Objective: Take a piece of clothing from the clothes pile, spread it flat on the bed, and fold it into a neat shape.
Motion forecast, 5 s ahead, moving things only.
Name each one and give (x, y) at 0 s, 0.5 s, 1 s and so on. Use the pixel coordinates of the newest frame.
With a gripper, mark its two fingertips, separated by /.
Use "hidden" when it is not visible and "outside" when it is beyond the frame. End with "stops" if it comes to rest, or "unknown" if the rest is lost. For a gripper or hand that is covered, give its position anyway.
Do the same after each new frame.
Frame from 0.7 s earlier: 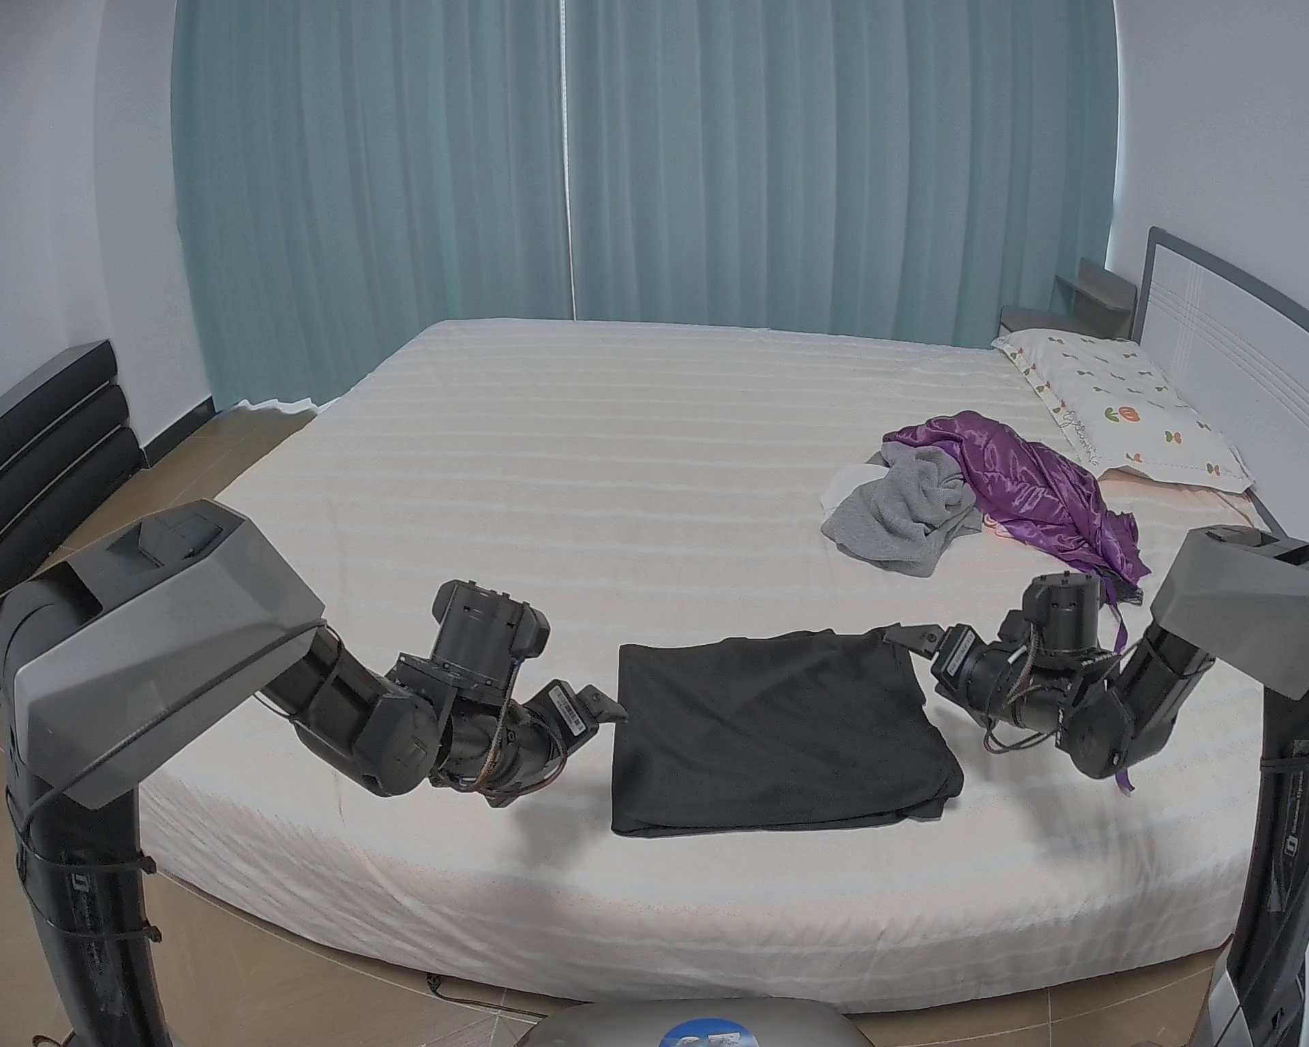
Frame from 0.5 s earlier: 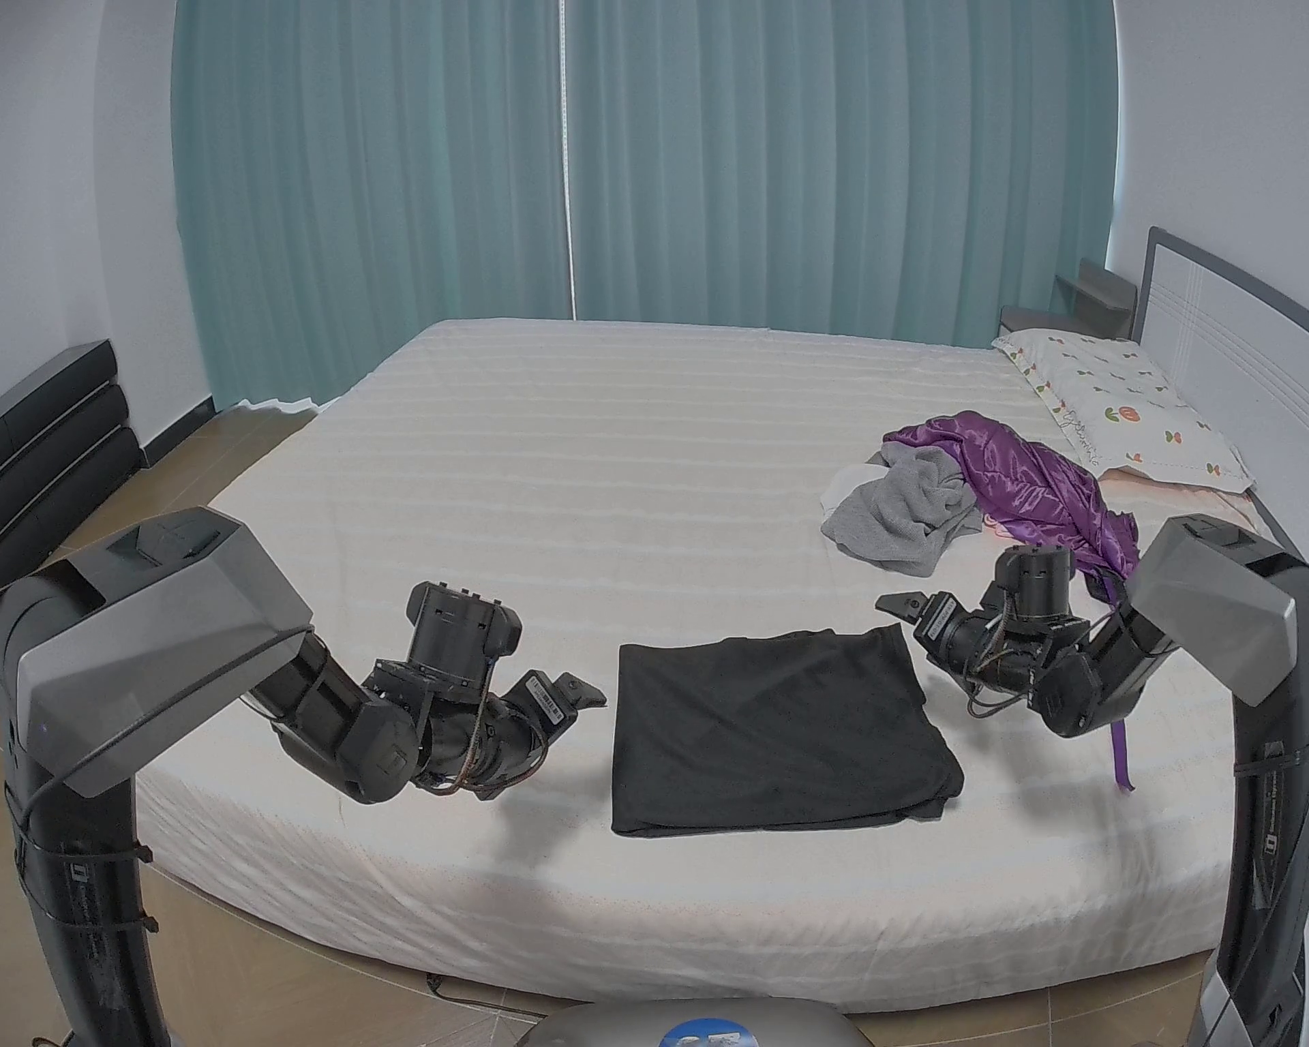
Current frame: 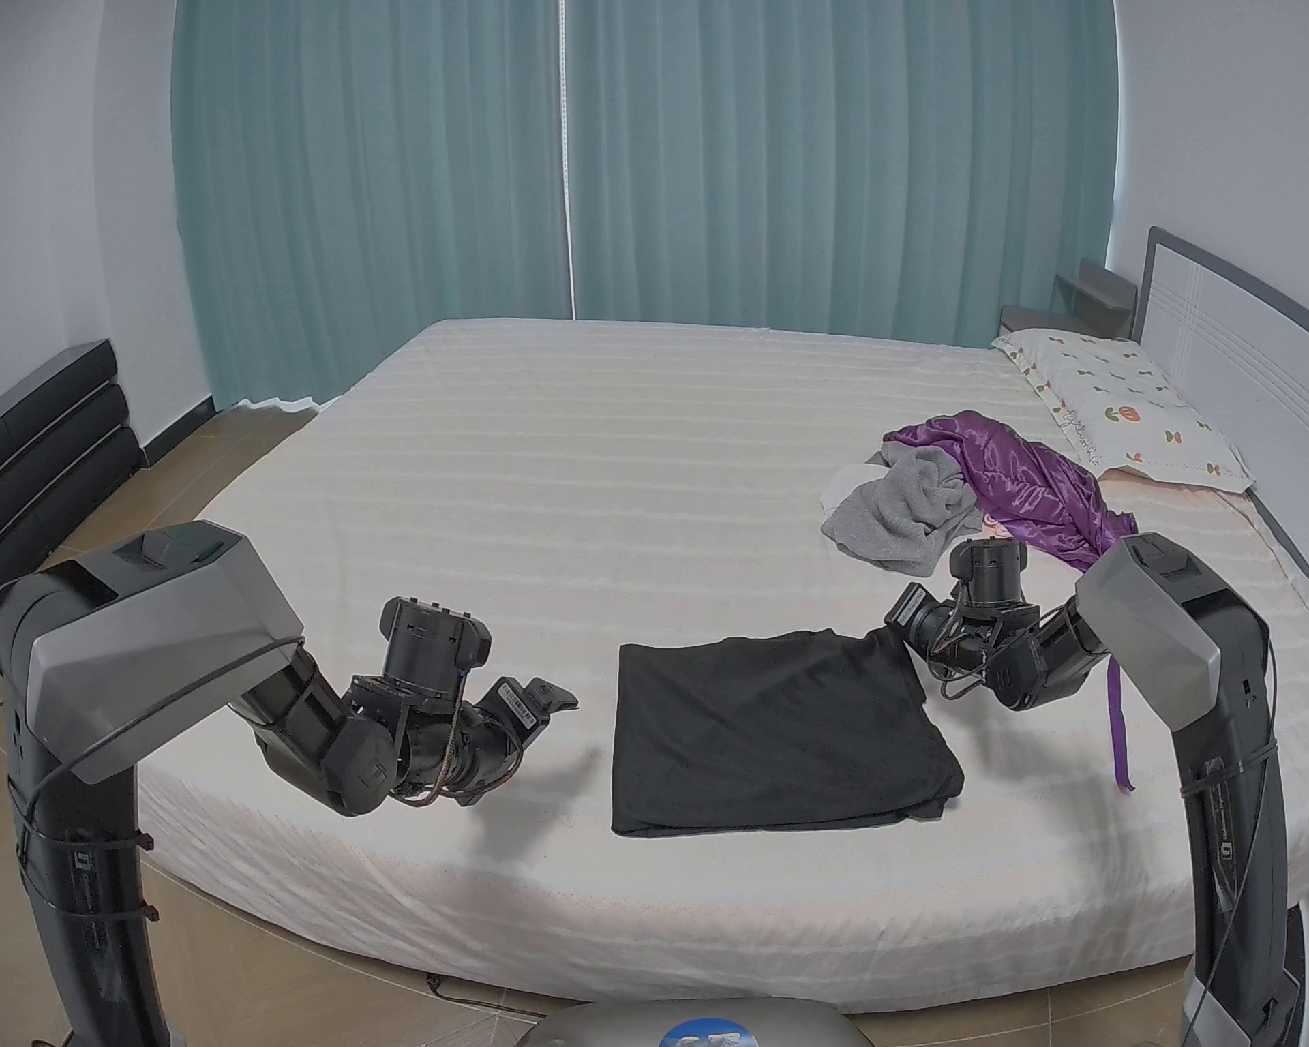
black folded garment: (779, 736) (780, 735) (781, 734) (781, 734) (779, 734) (773, 734) (763, 734) (742, 735) (716, 736) (706, 736) (704, 739)
robot's left gripper: (508, 768)/(571, 700) (509, 770)/(572, 703) (526, 749)/(590, 683) (598, 725)/(671, 672) (637, 730)/(676, 705) (633, 724)/(638, 720) (629, 719)/(634, 715) (602, 711)/(607, 707) (570, 699)/(574, 695) (560, 699)/(565, 695) (559, 696)/(563, 693)
robot's right gripper: (892, 619)/(897, 624) (905, 625)/(909, 628) (902, 624)/(948, 677) (950, 657)/(991, 715) (950, 656)/(985, 719) (951, 678)/(986, 742) (956, 692)/(987, 759) (955, 695)/(986, 762) (952, 704)/(984, 770) (941, 712)/(975, 777) (936, 714)/(970, 779)

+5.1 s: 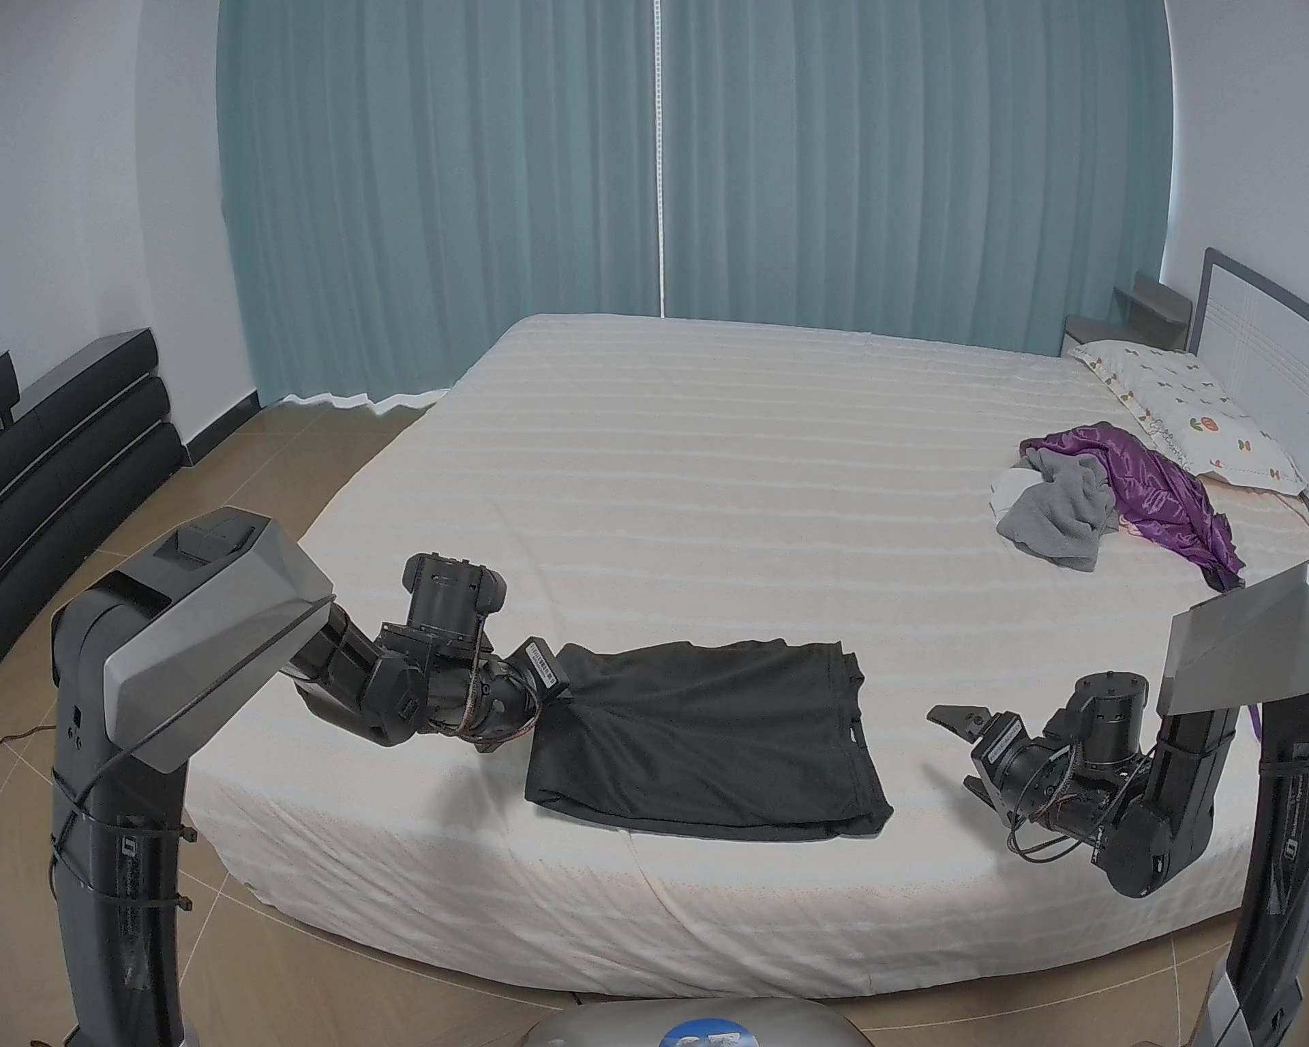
robot's left gripper: (561, 697)/(565, 694) (533, 721)/(589, 671) (476, 658)/(523, 577) (303, 530)/(342, 427) (100, 473)/(145, 371) outside outside (0, 806)/(88, 853) (71, 873)/(168, 930) stops
robot's right gripper: (935, 714)/(970, 779) (934, 717)/(969, 782) (966, 676)/(1000, 742) (1105, 583)/(1134, 646) (1229, 616)/(1256, 639) (1240, 835)/(1291, 779) (1280, 833)/outside (1250, 858)/outside (1255, 853)/outside (1255, 853)/outside (1224, 886)/(1296, 837)

